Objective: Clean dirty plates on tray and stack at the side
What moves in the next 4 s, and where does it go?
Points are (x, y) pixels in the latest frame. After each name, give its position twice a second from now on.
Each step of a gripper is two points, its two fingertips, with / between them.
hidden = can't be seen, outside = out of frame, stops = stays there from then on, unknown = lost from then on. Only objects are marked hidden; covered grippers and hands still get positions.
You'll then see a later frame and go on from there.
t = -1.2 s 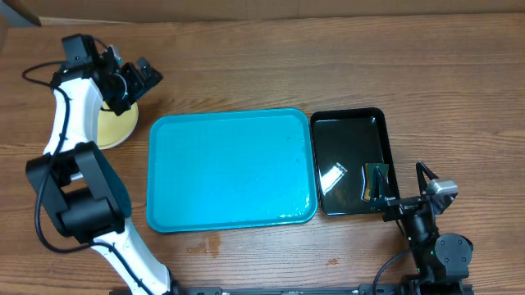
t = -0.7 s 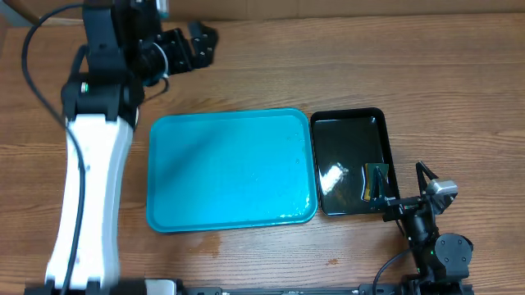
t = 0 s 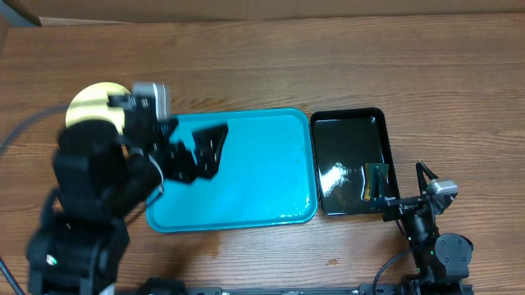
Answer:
robot's left gripper: (179, 124)/(224, 128) (175, 142)/(218, 153) (142, 149)/(189, 159) (148, 159)/(191, 164) (162, 173)/(202, 173) stops

